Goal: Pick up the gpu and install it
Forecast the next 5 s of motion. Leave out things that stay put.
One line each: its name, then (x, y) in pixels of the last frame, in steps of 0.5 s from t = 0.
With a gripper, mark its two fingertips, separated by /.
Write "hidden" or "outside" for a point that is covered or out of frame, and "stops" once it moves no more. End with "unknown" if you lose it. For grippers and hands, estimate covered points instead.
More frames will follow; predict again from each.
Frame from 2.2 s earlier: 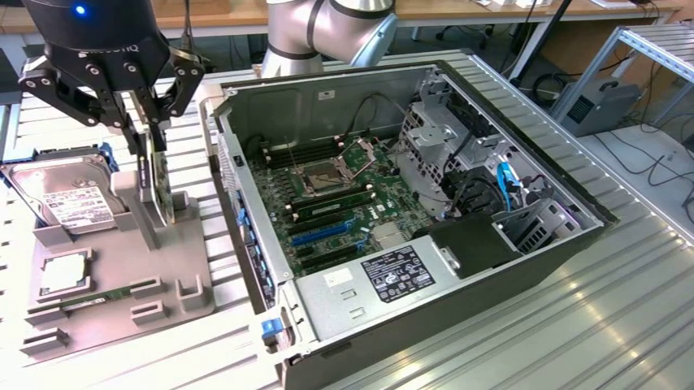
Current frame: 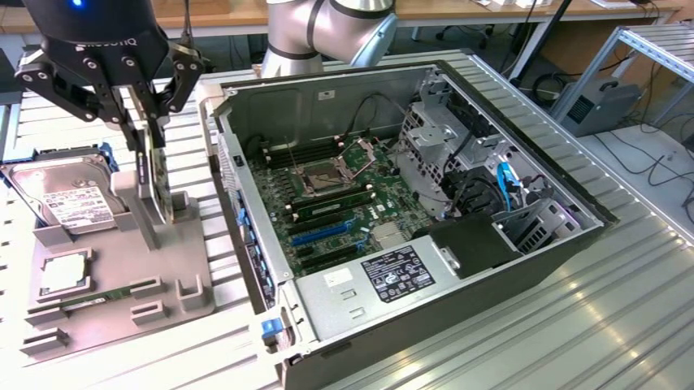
graphics card: (153, 167) (152, 165) (151, 163) (151, 161) (150, 160) (150, 158) (150, 157) (149, 156) stops
gripper: (158, 141)/(138, 144) (156, 135)/(136, 138) (156, 134)/(136, 137) (155, 133)/(136, 136) (155, 133)/(135, 135) (155, 132)/(135, 134) (155, 131)/(135, 134) stops

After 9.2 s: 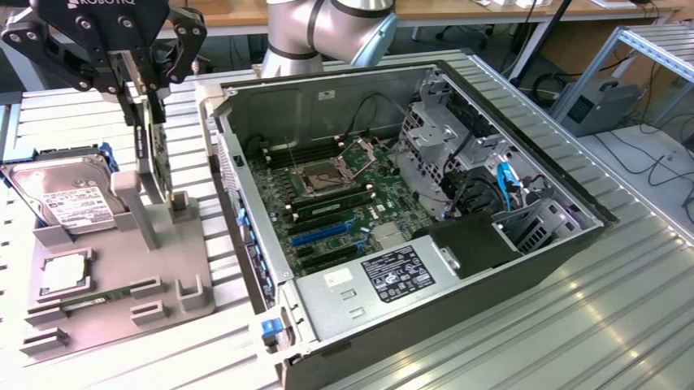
graphics card: (151, 143) (152, 143) (154, 143) (155, 143) (156, 142) (158, 142) (159, 142) stops
gripper: (158, 117)/(137, 119) (159, 116)/(138, 119) (161, 116)/(141, 118) (162, 116)/(142, 118) (164, 116)/(144, 118) (165, 116)/(145, 118) (167, 115)/(146, 118) stops

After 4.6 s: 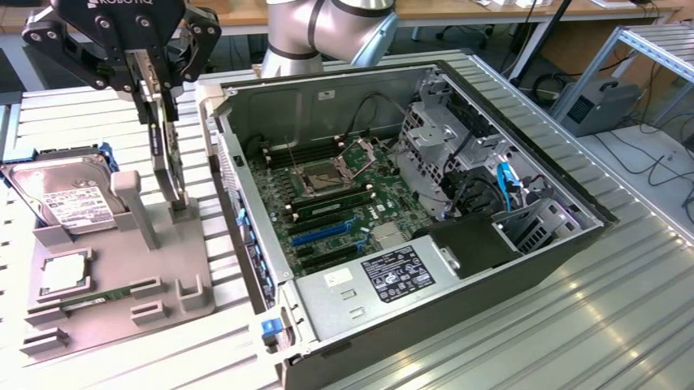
graphics card: (164, 141) (165, 141) (166, 140) (168, 140) (169, 140) (170, 140) (171, 139) (173, 139) stops
gripper: (171, 115)/(150, 117) (172, 115)/(152, 117) (173, 114)/(153, 117) (174, 114)/(154, 116) (176, 114)/(156, 116) (177, 114)/(157, 116) (178, 114)/(158, 116) (180, 113)/(160, 116) stops

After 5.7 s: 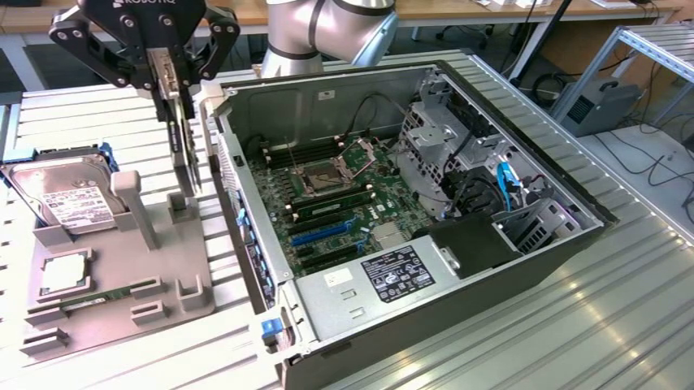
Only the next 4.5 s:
graphics card: (180, 138) (182, 138) (185, 137) (187, 136) (188, 136) (190, 136) (192, 135) stops
gripper: (187, 112)/(168, 115) (189, 112)/(170, 114) (191, 112)/(172, 114) (193, 112)/(174, 114) (195, 111)/(175, 113) (197, 111)/(177, 113) (198, 111)/(179, 113) stops

